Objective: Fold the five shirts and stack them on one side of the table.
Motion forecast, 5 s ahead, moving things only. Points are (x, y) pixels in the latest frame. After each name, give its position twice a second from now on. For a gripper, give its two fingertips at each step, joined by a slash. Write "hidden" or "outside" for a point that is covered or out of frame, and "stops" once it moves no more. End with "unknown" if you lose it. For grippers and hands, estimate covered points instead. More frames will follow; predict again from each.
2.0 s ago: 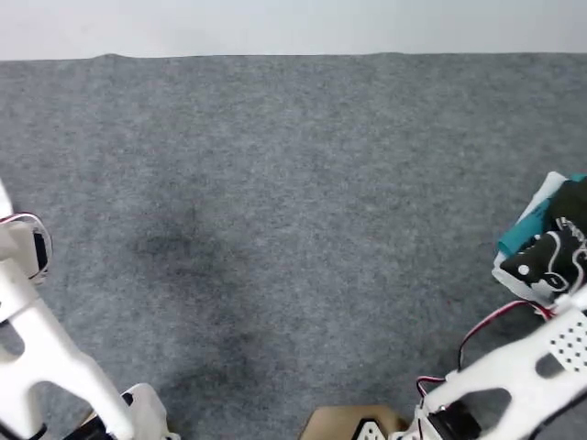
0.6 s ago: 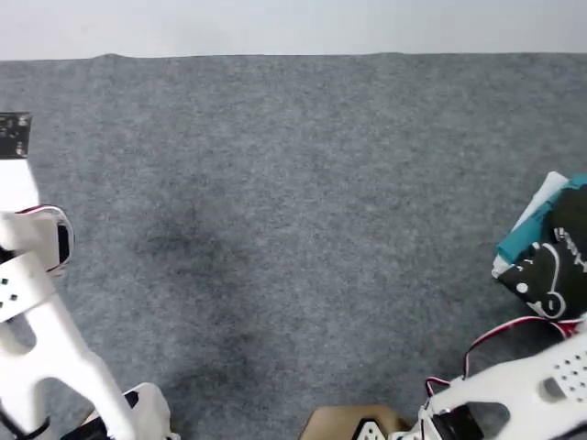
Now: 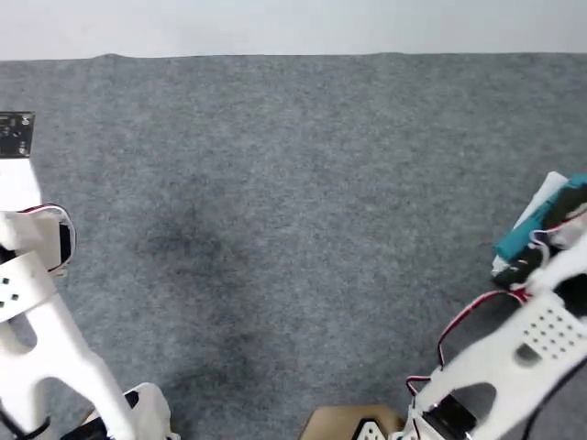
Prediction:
left gripper: (39, 240)/(48, 240) (39, 240)/(48, 240) (39, 240)/(48, 240) (39, 240)/(48, 240) (39, 240)/(48, 240) (38, 242)/(47, 242) (34, 251)/(43, 251) (14, 270)/(23, 269) outside outside outside
right gripper: outside outside (573, 194)/(581, 201) (572, 194)/(582, 200) (571, 193)/(583, 200) (571, 192)/(583, 200) outside (556, 288)/(563, 294) (550, 299)/(558, 305) (548, 304)/(556, 310) (548, 305)/(556, 311)

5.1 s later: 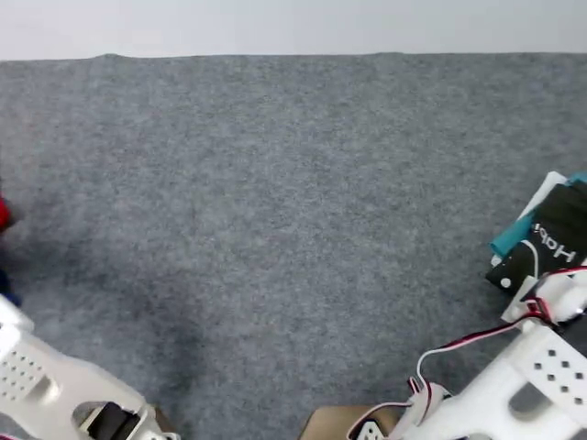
blue shirt: (3, 293) (63, 266) (124, 239) (178, 223) (212, 230) (229, 246) stops
left gripper: outside outside outside (244, 136)/(253, 140) (247, 137)/(267, 140) (171, 123)/(215, 121) (216, 145)/(252, 151) (262, 174)/(293, 187) (291, 187)/(310, 199) (292, 180)/(300, 185) (313, 192)/(327, 203)
right gripper: (548, 305)/(556, 312) (548, 305)/(556, 312) (548, 305)/(556, 312) (547, 306)/(554, 313) (542, 311)/(550, 318) (537, 318)/(545, 324) (536, 319)/(544, 325) (534, 321)/(541, 327) stops

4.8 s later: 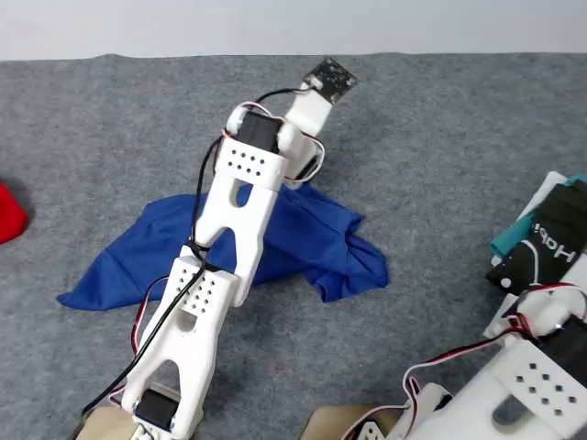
blue shirt: (229, 246) (229, 246) (229, 243) (231, 237) (222, 201) (192, 216) (174, 245) (155, 263) (136, 281) stops
left gripper: (293, 180)/(301, 184) (341, 211)/(365, 230) (341, 203)/(355, 215) (337, 184)/(344, 189) (259, 121)/(268, 126) (153, 156)/(162, 157) (90, 211)/(99, 209) (51, 265)/(59, 261) (13, 319)/(19, 313) stops
right gripper: (532, 322)/(539, 328) (532, 322)/(539, 328) (532, 322)/(539, 328) (532, 322)/(539, 328) (532, 322)/(539, 328) (479, 299)/(488, 301) (408, 279)/(421, 274) (327, 276)/(342, 262) (246, 273)/(262, 250) (190, 314)/(197, 287) (179, 306)/(182, 294)

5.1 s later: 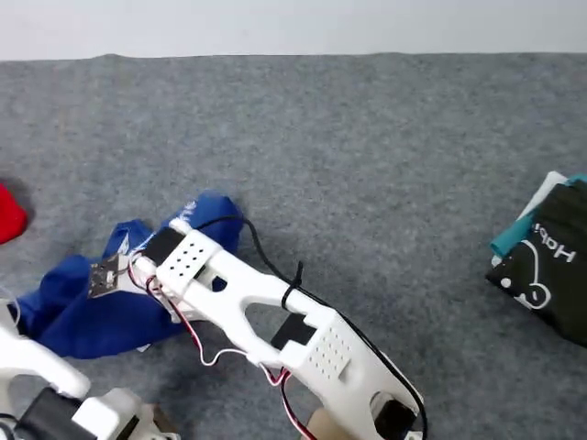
blue shirt: (135, 284) (128, 279) (142, 251) (170, 220) (81, 282) (64, 278) (134, 245) (162, 254) (164, 258) (163, 256) (161, 253)
left gripper: (14, 322)/(20, 315) (9, 309)/(16, 302) (18, 247)/(26, 242) (29, 202)/(39, 200) (21, 247)/(30, 246) (44, 239)/(53, 239) (154, 153)/(163, 156) (212, 139)/(220, 142) (191, 139)/(208, 145) outside outside
right gripper: (179, 302)/(182, 294) (212, 266)/(216, 258) (259, 205)/(263, 198) (336, 156)/(342, 149) (382, 165)/(389, 157) (391, 173)/(399, 165) (394, 198)/(401, 191) (391, 222)/(399, 215) (363, 232)/(372, 225) (298, 243)/(311, 233) (224, 255)/(241, 242)

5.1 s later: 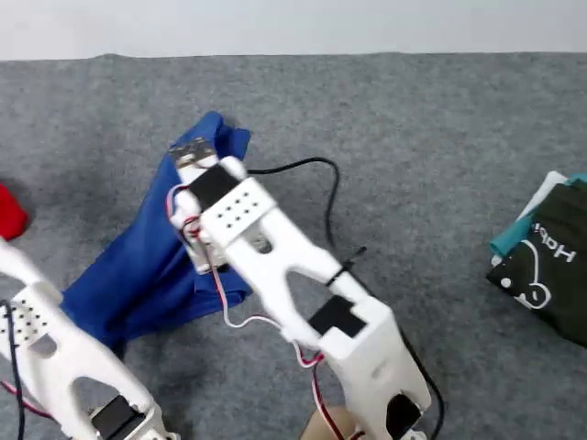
right gripper: (209, 258)/(227, 244) (185, 258)/(201, 244) (194, 267)/(207, 256) (172, 287)/(187, 270) (195, 274)/(210, 261) (206, 268)/(215, 260) (198, 277)/(210, 266) (197, 274)/(208, 264) (187, 275)/(200, 263) (182, 289)/(195, 274) (190, 289)/(201, 278)

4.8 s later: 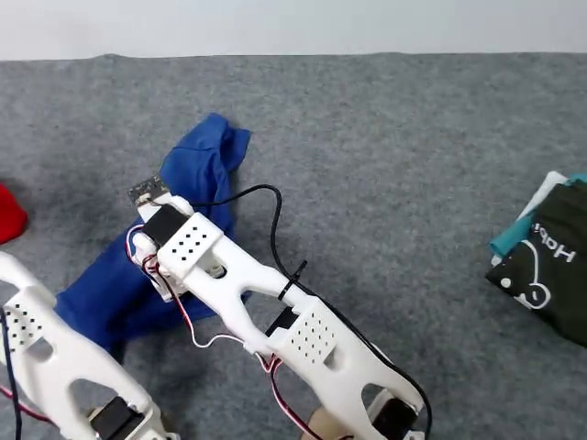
blue shirt: (160, 252) (160, 252) (168, 248) (193, 246) (245, 247) (263, 258) (265, 262) stops
left gripper: outside outside outside outside (16, 147)/(42, 131) (107, 129)/(142, 124) (222, 126)/(254, 131) (255, 153)/(282, 161) (271, 165)/(291, 174) (276, 168)/(288, 175) (276, 165)/(283, 170)
right gripper: (185, 290)/(198, 276) (198, 289)/(205, 282) (234, 253)/(241, 247) (300, 226)/(308, 223) (411, 213)/(419, 213) (437, 252)/(446, 254) (433, 277)/(442, 279) (424, 291)/(441, 292) (403, 296)/(421, 294) (386, 294)/(401, 291) (386, 294)/(401, 291)

